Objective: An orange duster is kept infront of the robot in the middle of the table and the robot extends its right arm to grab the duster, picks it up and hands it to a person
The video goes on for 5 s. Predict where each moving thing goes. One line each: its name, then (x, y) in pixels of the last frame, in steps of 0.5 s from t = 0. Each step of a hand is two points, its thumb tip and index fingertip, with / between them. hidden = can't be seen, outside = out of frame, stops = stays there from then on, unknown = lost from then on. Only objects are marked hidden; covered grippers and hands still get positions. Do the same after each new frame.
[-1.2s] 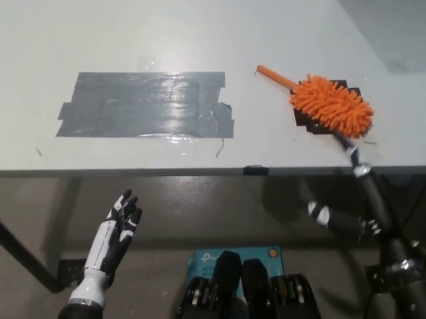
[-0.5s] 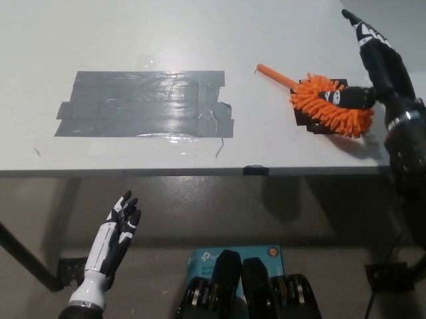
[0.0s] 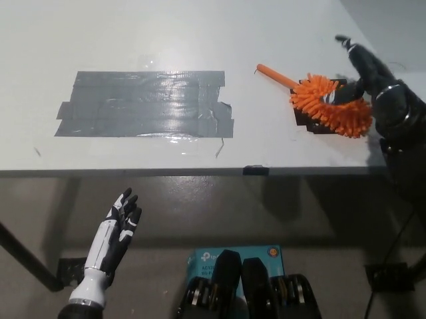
orange duster: (324, 102) (323, 102) (323, 100) (326, 100) (331, 102) (336, 98) (329, 85) (326, 42) (295, 49) (272, 64) (260, 61)
left robot hand: (139, 209)/(130, 189) (143, 204)/(131, 182) (145, 202)/(133, 179) (145, 199)/(133, 177) (145, 196)/(133, 174) (147, 194)/(134, 173) (147, 196)/(134, 174) (145, 195)/(134, 174) (146, 190)/(134, 168) (146, 187)/(133, 164) (146, 185)/(133, 162)
right robot hand: (322, 100)/(336, 37) (312, 125)/(326, 72) (317, 120)/(327, 75) (322, 112)/(330, 76) (322, 109)/(333, 82) (328, 98)/(335, 86) (327, 75)/(324, 70) (326, 29)/(317, 30) (296, 37)/(286, 40) (272, 53)/(260, 51) (264, 53)/(249, 51)
human hand: outside outside outside outside outside outside outside outside (270, 10)/(254, 19) (261, 23)/(247, 31) (252, 23)/(239, 29)

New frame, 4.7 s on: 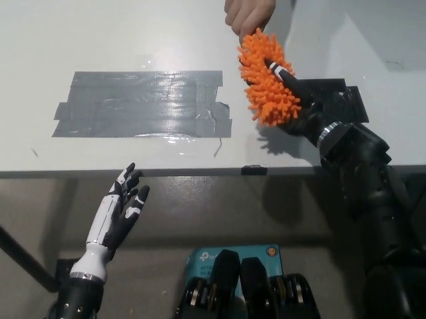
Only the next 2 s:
orange duster: (267, 72) (258, 57) hidden hidden hidden
left robot hand: (146, 187)/(133, 163) (146, 185)/(133, 162) (148, 185)/(133, 162) (148, 190)/(134, 167) (148, 204)/(133, 182)
right robot hand: (266, 61)/(254, 56) (273, 54)/(255, 45) (325, 74)/(294, 27) (332, 151)/(349, 106) (321, 213)/(355, 165)
human hand: (256, 32)/(242, 40) (250, 20)/(238, 25) outside outside outside

